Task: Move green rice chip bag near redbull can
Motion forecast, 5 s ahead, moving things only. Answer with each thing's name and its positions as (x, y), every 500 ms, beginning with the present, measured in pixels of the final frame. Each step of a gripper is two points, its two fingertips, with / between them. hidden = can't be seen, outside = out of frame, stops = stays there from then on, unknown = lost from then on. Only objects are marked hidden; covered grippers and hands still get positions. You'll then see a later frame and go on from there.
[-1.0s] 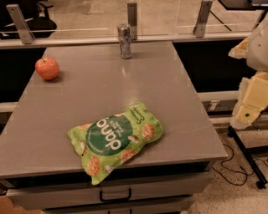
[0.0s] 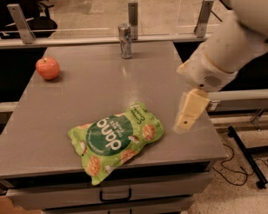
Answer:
green rice chip bag: (114, 140) (114, 140) (114, 140) (108, 139) (107, 140) (124, 122) (142, 104) (148, 98) (160, 81) (163, 68) (162, 61)
robot gripper: (179, 130)/(177, 70) (148, 137)/(152, 86) (130, 137)/(137, 96) (126, 127)/(128, 112) (128, 124)/(127, 117) (143, 105)/(142, 99) (158, 86)/(157, 80) (164, 83)/(164, 78) (175, 70)/(174, 65) (177, 59)/(176, 54) (176, 53)/(175, 48)

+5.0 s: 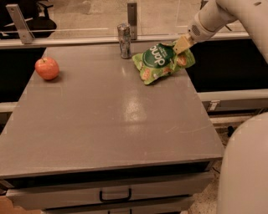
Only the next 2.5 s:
robot gripper: (176, 53)/(175, 48) (171, 51)/(170, 47) (170, 51)/(169, 47) (167, 52)/(168, 46) (160, 54)/(166, 43) (163, 53)/(173, 40)

